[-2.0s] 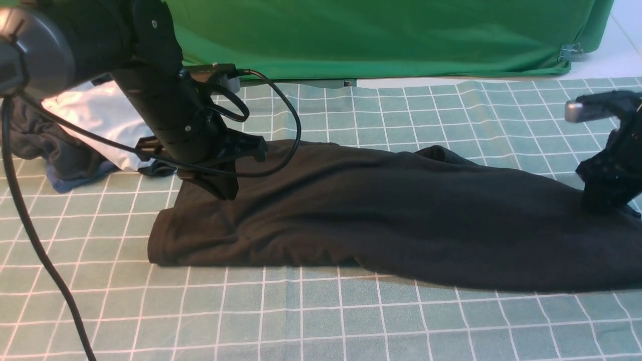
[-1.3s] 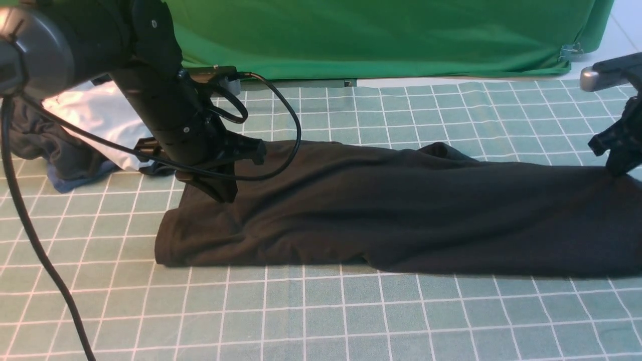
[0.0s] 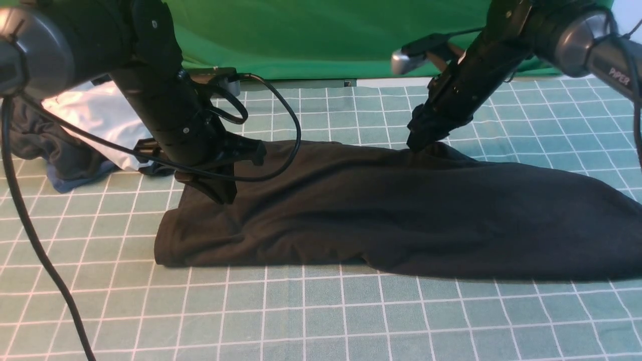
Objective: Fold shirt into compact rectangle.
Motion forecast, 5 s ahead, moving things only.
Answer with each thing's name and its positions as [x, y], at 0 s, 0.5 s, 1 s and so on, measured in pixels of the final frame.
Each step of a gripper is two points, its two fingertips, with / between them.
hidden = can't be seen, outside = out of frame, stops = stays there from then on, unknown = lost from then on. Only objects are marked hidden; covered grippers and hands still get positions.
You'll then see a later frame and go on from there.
robot's left gripper: [227, 197]/[228, 197] [228, 194]/[229, 194] [228, 193]/[228, 193] [224, 196]/[225, 196] [223, 200]/[223, 200] [291, 208]/[291, 208] [245, 247]/[246, 247] [257, 216]/[258, 216] [273, 221]/[274, 221] [249, 222]/[250, 222] [230, 192]/[231, 192]
robot's right gripper: [413, 145]/[425, 138] [417, 170]/[428, 161] [417, 136]/[418, 135] [421, 122]/[422, 121] [430, 118]/[441, 113] [461, 157]/[462, 156] [494, 212]/[495, 212] [504, 157]/[506, 156] [435, 139]/[440, 137] [502, 149]/[504, 148] [637, 159]/outside

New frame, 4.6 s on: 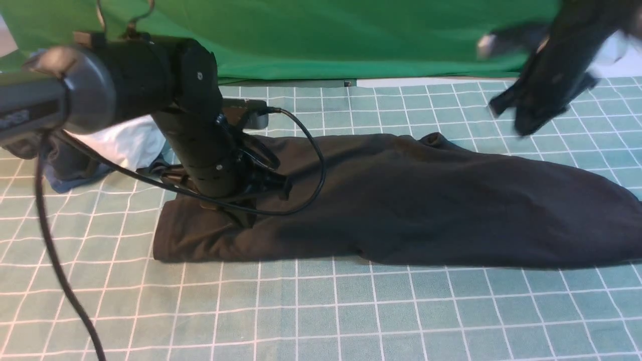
dark grey shirt: [403, 202] [403, 202] [403, 202] [403, 202] [459, 207] [451, 209] [409, 209] [396, 213] [386, 216] stops
robot's left gripper: [247, 221]/[248, 221] [219, 208]/[220, 208] [202, 271]/[203, 271] [205, 267]/[205, 267] [200, 271]/[201, 271] [200, 267]/[201, 267] [201, 264]/[202, 264] [202, 264]/[203, 264] [215, 219]/[216, 219] [307, 163]/[308, 163] [304, 185]/[345, 187]
robot's right gripper: [523, 128]/[526, 128] outside [616, 226]/outside outside outside [557, 100]/[559, 100] [324, 205]/[326, 204] [264, 228]/[286, 219] [310, 137]/[341, 113] [552, 134]/[553, 134] [595, 154]/[596, 153]

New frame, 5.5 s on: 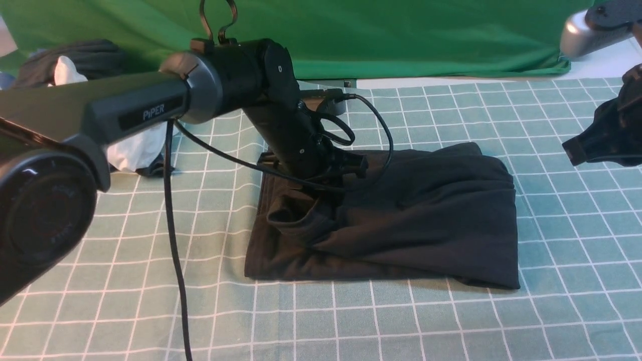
dark grey shirt: [386, 216] [381, 215] [375, 215] [362, 215] [350, 216] [354, 217] [354, 217] [354, 217] [356, 214] stops
robot's left gripper: [331, 201]/[340, 201] [314, 200]/[314, 200] [274, 202]/[274, 203] [247, 192]/[263, 197] [207, 170]/[246, 185] [219, 154]/[250, 164] [297, 207]/[299, 207] [301, 244]/[301, 244] [300, 242]/[301, 242] [299, 233]/[299, 233] [362, 216]/[363, 216]
robot's right gripper: [590, 148]/[591, 148] [590, 147]/[591, 146] [585, 145]/[585, 144] [557, 152]/[559, 150] [517, 164]/[535, 155] [513, 166]/[533, 156] [477, 173]/[496, 161] [449, 195]/[468, 178] [456, 179]/[459, 176] [451, 175]/[462, 166] [444, 169]/[457, 159]

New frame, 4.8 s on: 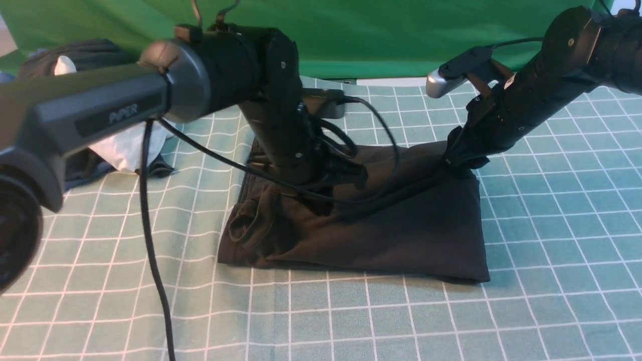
dark grey shirt: [359, 212] [360, 211] [362, 205] [365, 198] stops
robot's left gripper: [323, 210]/[324, 210] [393, 240]/[394, 240] [390, 239]/[391, 239] [389, 216]/[390, 216] [316, 210]/[317, 210] [301, 202]/[302, 202] [317, 145]/[318, 145] [374, 108]/[375, 108] [301, 216]/[301, 216] [278, 240]/[279, 240] [237, 247]/[238, 247]
robot's right gripper: [446, 167]/[459, 157] [448, 168]/[450, 167] [445, 141]/[447, 140] [447, 128]/[449, 127] [443, 132]/[454, 126] [500, 139]/[531, 131] [488, 212]/[516, 206] [479, 223]/[507, 217] [479, 225]/[506, 219] [478, 231]/[506, 224] [468, 231]/[495, 227]

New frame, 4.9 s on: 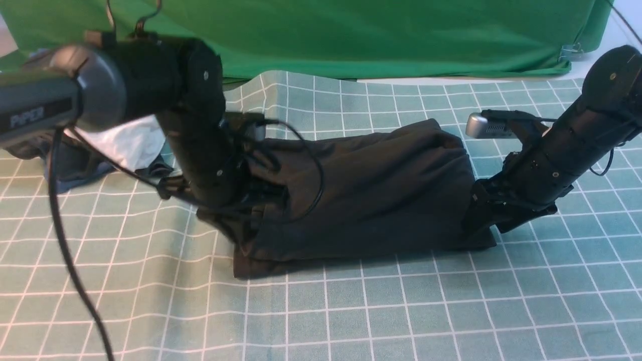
dark grey shirt: [362, 199] [362, 199] [360, 199] [357, 199] [349, 200] [353, 229] [335, 268] stops
robot's left gripper: [242, 236]/[243, 237] [239, 242]/[254, 242] [232, 254]/[281, 254] [257, 254]/[260, 254] [247, 236]/[251, 236] [221, 248]/[225, 248] [202, 295]/[206, 296] [164, 244]/[205, 252] [221, 232]/[239, 234] [310, 303]/[310, 303] [313, 302]/[313, 302]
robot's right gripper: [469, 230]/[496, 226] [467, 230]/[494, 226] [460, 228]/[487, 224] [458, 234]/[485, 229] [457, 246]/[460, 245] [485, 271]/[487, 270] [517, 332]/[525, 328] [506, 265]/[530, 255] [454, 217]/[475, 203] [439, 229]/[450, 219] [438, 210]/[440, 208]

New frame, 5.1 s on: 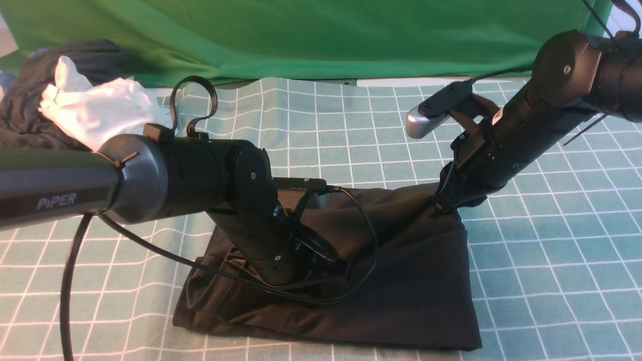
robot's left gripper: [313, 302]/[313, 302] [314, 301]/[315, 301] [315, 302]/[315, 302] [312, 257]/[313, 257] [264, 244]/[264, 244] [247, 231]/[247, 231] [252, 208]/[252, 208] [255, 210]/[255, 210] [255, 213]/[256, 213] [254, 224]/[254, 224] [254, 230]/[254, 230]
robot's right gripper: [440, 204]/[441, 202] [445, 192]/[447, 190] [446, 163]/[457, 147] [444, 185]/[445, 185] [425, 218]/[425, 218] [447, 217]/[448, 216] [436, 183]/[438, 183] [405, 196]/[406, 195] [407, 197]/[408, 196] [430, 179]/[431, 179] [445, 196]/[445, 196]

